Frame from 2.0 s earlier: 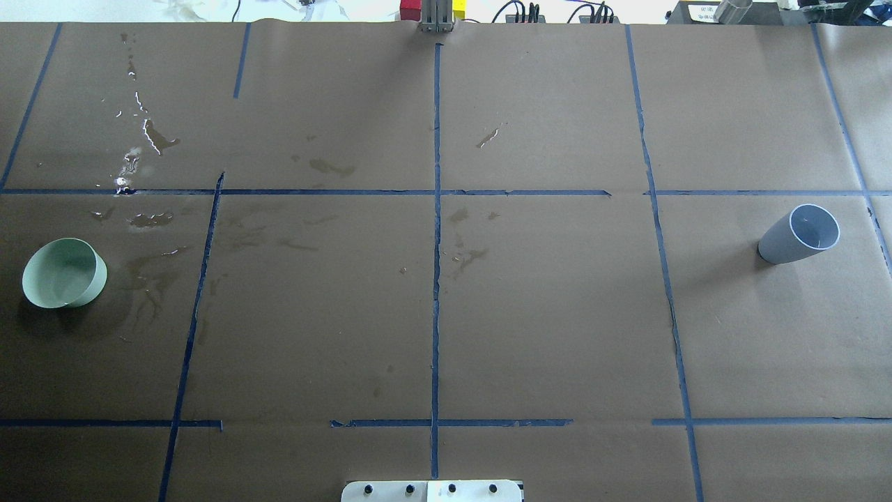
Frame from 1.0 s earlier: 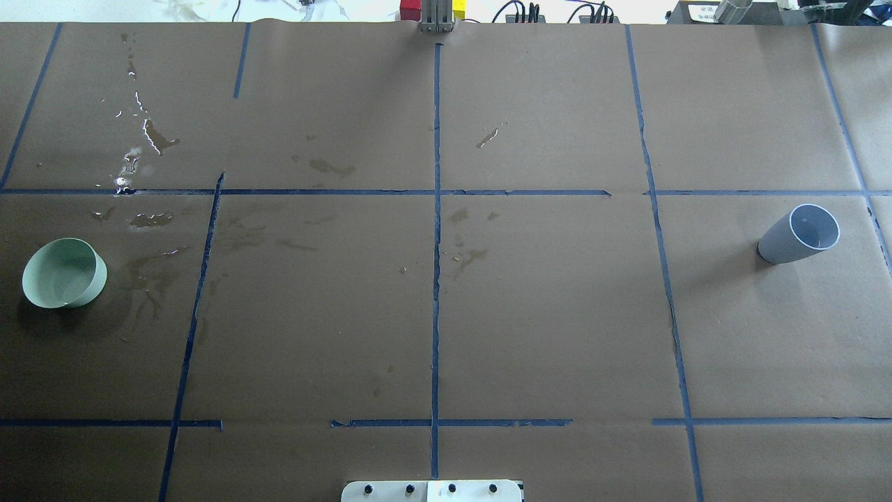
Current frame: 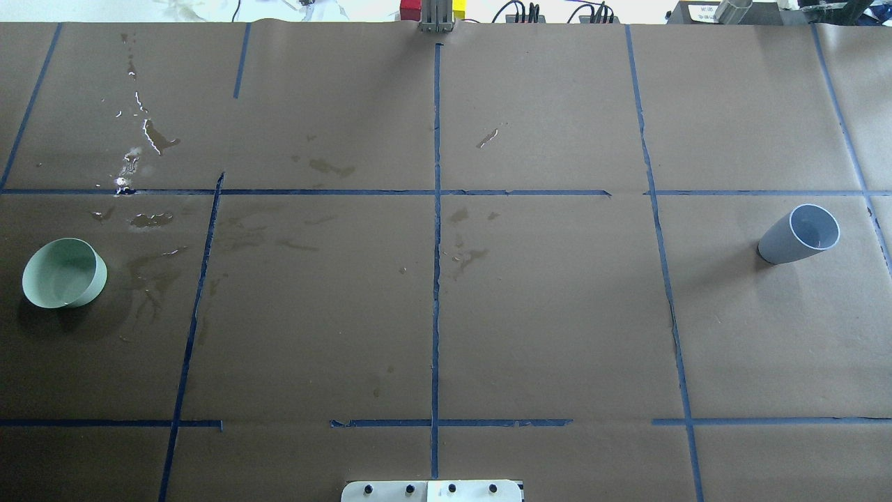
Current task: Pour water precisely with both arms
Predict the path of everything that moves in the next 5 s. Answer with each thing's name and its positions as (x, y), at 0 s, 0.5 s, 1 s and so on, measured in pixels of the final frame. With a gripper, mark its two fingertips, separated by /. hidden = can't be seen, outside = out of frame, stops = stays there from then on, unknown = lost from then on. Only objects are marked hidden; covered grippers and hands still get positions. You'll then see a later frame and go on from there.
pale green bowl: (64, 273) (64, 273) (64, 273) (64, 273) (64, 273) (64, 273) (64, 273) (78, 269) (159, 241) (304, 255) (403, 279)
robot's left gripper: outside outside outside outside/(15, 253) outside/(30, 271) outside/(33, 279) (4, 281)/(39, 282) (42, 269)/(46, 269) (128, 245)/(130, 245) (267, 259)/(269, 259) (366, 284)/(367, 284)

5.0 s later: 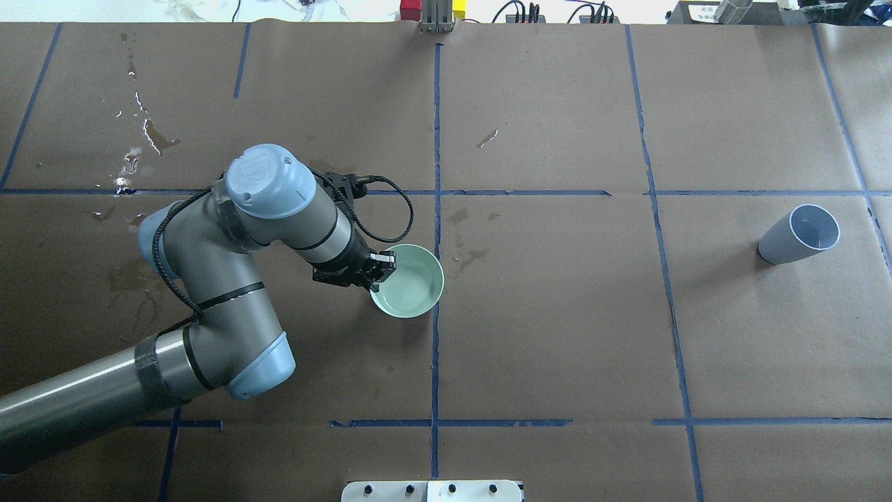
pale green bowl: (407, 280) (438, 279) (446, 278) stops
robot's left gripper: (368, 285)/(369, 285) (401, 284)/(403, 284) (404, 280)/(416, 279) (352, 260)/(401, 252) (324, 255)/(378, 246) (279, 256)/(334, 246) (202, 261)/(259, 249) (156, 262)/(215, 253) (151, 261)/(210, 253) stops
robot's right gripper: outside outside outside outside outside (851, 299)/outside (842, 319)/(888, 305) (824, 314)/(873, 308) (818, 293)/(868, 289) (808, 290)/(859, 283) (800, 281)/(853, 275)

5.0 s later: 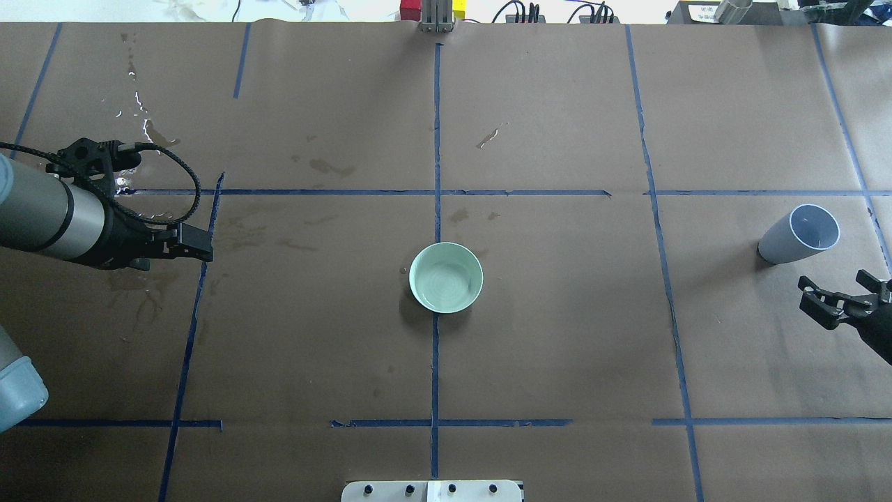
tall blue-grey cup: (799, 234) (799, 234) (799, 234) (799, 234) (799, 234) (799, 233) (799, 232) (800, 231) (802, 230) (796, 226) (785, 219)
robot's right gripper: (799, 280)/(853, 275) (788, 271)/(841, 266) (777, 270)/(829, 264) (772, 270)/(824, 261) (776, 257)/(829, 249) (785, 246)/(839, 240) (779, 245)/(831, 238) (765, 242)/(817, 236) (768, 237)/(820, 231) (767, 231)/(820, 226) (763, 227)/(810, 222)

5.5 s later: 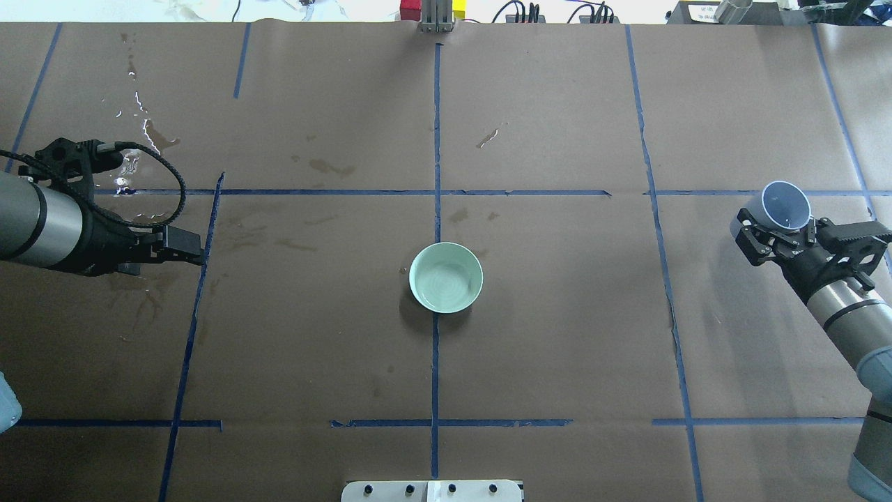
tall blue-grey cup: (774, 212) (712, 190) (625, 215) (551, 238) (512, 252) (500, 250) (500, 246) (500, 243) (495, 240) (487, 238) (478, 236)
robot's left gripper: (138, 267)/(198, 257) (128, 272)/(189, 262) (123, 274)/(184, 265) stops
robot's right gripper: (738, 212)/(781, 207) (677, 194)/(722, 188) (593, 220)/(641, 210) (523, 247)/(570, 233) (490, 262)/(535, 245) (485, 260)/(525, 239) (488, 254)/(517, 226) (486, 248)/(505, 219) (487, 250)/(505, 221) (469, 253)/(502, 228) (460, 243)/(504, 225)

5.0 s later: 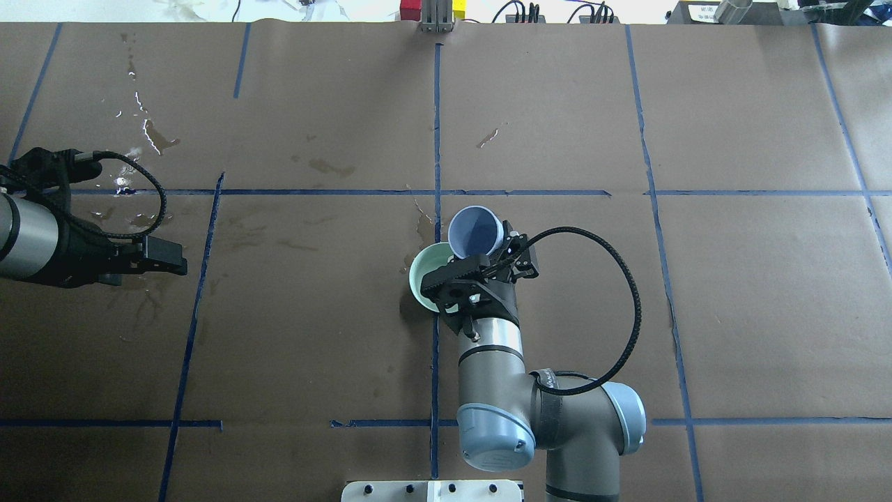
tall blue-grey cup: (478, 236) (508, 225) (571, 216) (646, 206) (728, 207) (783, 222) (811, 237) (809, 243) (806, 249) stops
robot's right gripper: (461, 242)/(504, 225) (481, 228)/(531, 220) (542, 218)/(591, 215) (609, 205)/(657, 203) (693, 205)/(740, 205) (759, 223)/(806, 223) (778, 236)/(824, 235) (777, 242)/(822, 241) (773, 249)/(818, 248) (774, 253)/(819, 251) (772, 259)/(825, 256)

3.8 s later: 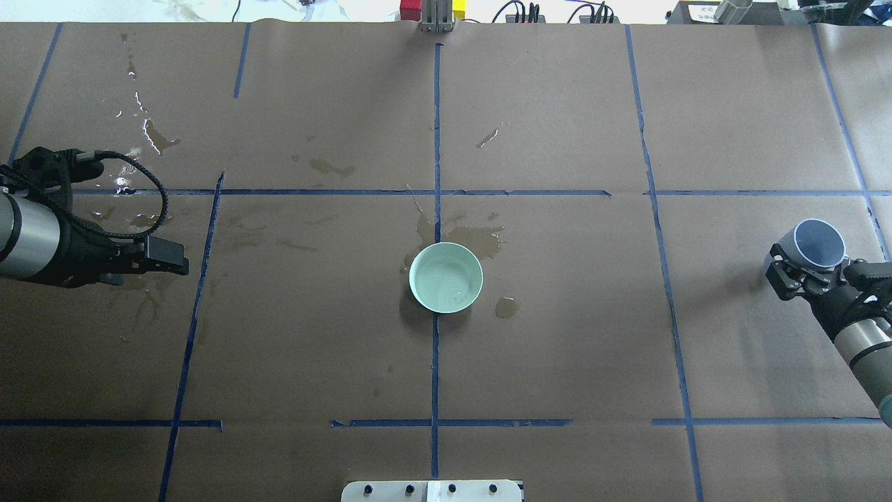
robot's left gripper: (121, 276)/(183, 267) (120, 277)/(182, 267) (121, 277)/(183, 267) (121, 276)/(183, 267) (120, 277)/(182, 267) (131, 279)/(192, 266) (205, 283)/(263, 266) (271, 293)/(328, 278) (331, 290)/(385, 277) (371, 286)/(420, 273) (391, 291)/(424, 283)
robot's right gripper: (773, 248)/(819, 246) (774, 252)/(819, 250) (772, 257)/(825, 254) (783, 261)/(836, 258) (794, 255)/(848, 252) (807, 251)/(863, 246) (826, 229)/(883, 224) (860, 186)/outside outside outside outside

